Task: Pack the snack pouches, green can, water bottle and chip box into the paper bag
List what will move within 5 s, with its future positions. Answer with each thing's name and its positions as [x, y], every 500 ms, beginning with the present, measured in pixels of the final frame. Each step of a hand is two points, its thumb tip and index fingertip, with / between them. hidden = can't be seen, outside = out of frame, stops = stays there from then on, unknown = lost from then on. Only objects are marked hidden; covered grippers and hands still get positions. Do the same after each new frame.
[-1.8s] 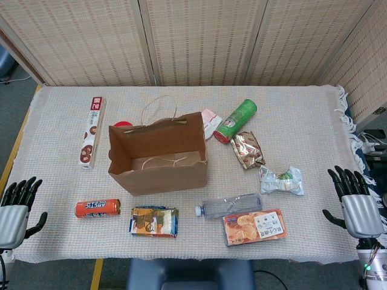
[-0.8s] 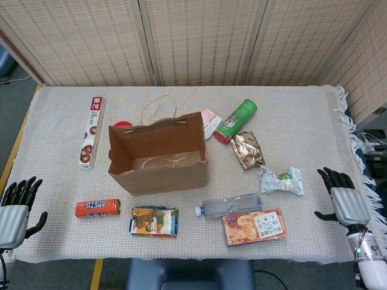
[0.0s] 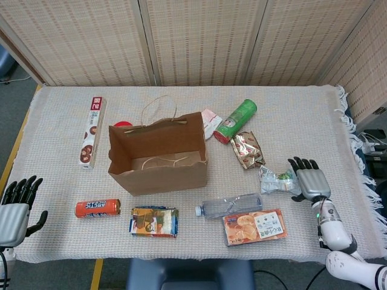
pale blue snack pouch: [281, 181] [282, 181] [291, 170] [277, 139] [230, 128] [190, 131] [172, 129] [160, 131] [183, 160] stops
right robot hand: [293, 198]/[289, 159] [284, 193]/[282, 169] [288, 181]/[289, 163] [273, 152]/[277, 132] [228, 144]/[226, 120] [189, 148]/[179, 123] [173, 145]/[161, 118] [161, 147]/[149, 121] [169, 152]/[153, 109] [231, 142]/[233, 97] [255, 151]/[263, 113]

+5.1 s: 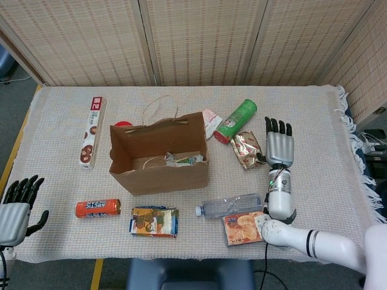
gold foil snack pouch: [248, 150] [248, 150] [248, 150] [246, 150] [244, 148] [241, 147] [245, 135] [237, 111] [194, 111] [169, 133] [168, 147]
right robot hand: [258, 154]/[266, 117] [247, 166]/[254, 131] [245, 162]/[253, 129] [241, 165]/[250, 134] [244, 166]/[254, 137] [244, 161]/[250, 140] [250, 150]/[254, 132] [245, 128]/[249, 106] [209, 131]/[207, 104] [187, 154]/[180, 126] [190, 154]/[184, 120]

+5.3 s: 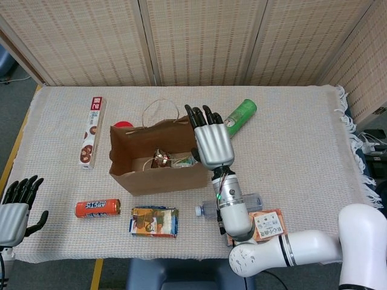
right robot hand: [193, 150]/[186, 106] [249, 134]/[253, 89] [257, 142]/[257, 108] [245, 142]/[241, 115] [232, 140]/[228, 117] [223, 140]/[220, 118] [223, 144]/[219, 123] [240, 151]/[233, 127] [248, 152]/[240, 124] [228, 148]/[220, 121] [218, 148]/[211, 124]

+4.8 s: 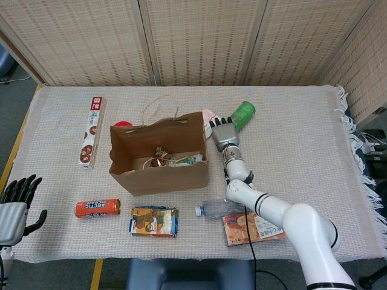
green can with red lid: [234, 124] [234, 124] [238, 129] [247, 140] [244, 140] [243, 140] [243, 140] [243, 140] [241, 141] [261, 126] [275, 94]
right robot hand: [218, 147]/[211, 121] [218, 150]/[212, 127] [224, 157]/[217, 135] [247, 176]/[235, 151] [249, 170]/[235, 143] [254, 159]/[238, 128] [242, 153]/[229, 127] [233, 155]/[224, 133] [228, 158]/[220, 144] [247, 143]/[241, 121] [261, 126]/[259, 88]

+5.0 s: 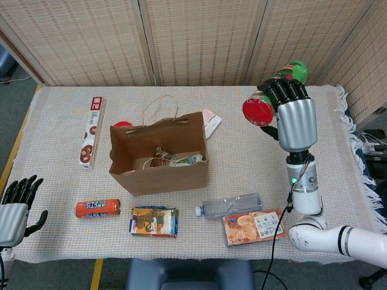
green can with red lid: [275, 94] [229, 111] [193, 126] [178, 153] [183, 155] [195, 157] stops
clear water bottle: [230, 206] [230, 206] [230, 206] [230, 206] [230, 206] [230, 206] [230, 206] [230, 206] [229, 206] [224, 203] [221, 208]
right robot hand: [261, 126]/[259, 88] [216, 134]/[222, 95] [181, 141]/[186, 109] [167, 167]/[167, 138] [179, 166]/[183, 118] [218, 162]/[224, 115] [259, 187]/[258, 146] [247, 206]/[237, 168] [238, 211]/[227, 176] [235, 210]/[224, 182] [232, 214]/[226, 194]

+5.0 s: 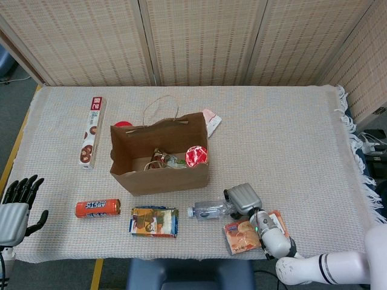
clear water bottle: [221, 208] [244, 188] [264, 144] [194, 126] [155, 132] [154, 139] [166, 153] stops
right robot hand: [232, 214]/[226, 194] [254, 198]/[252, 179] [271, 158]/[275, 137] [206, 139]/[209, 117] [174, 147]/[173, 123] [175, 150]/[171, 108] [198, 152]/[199, 106] [255, 175]/[251, 132] [271, 230]/[245, 192] [265, 249]/[235, 215] [261, 253]/[232, 219]

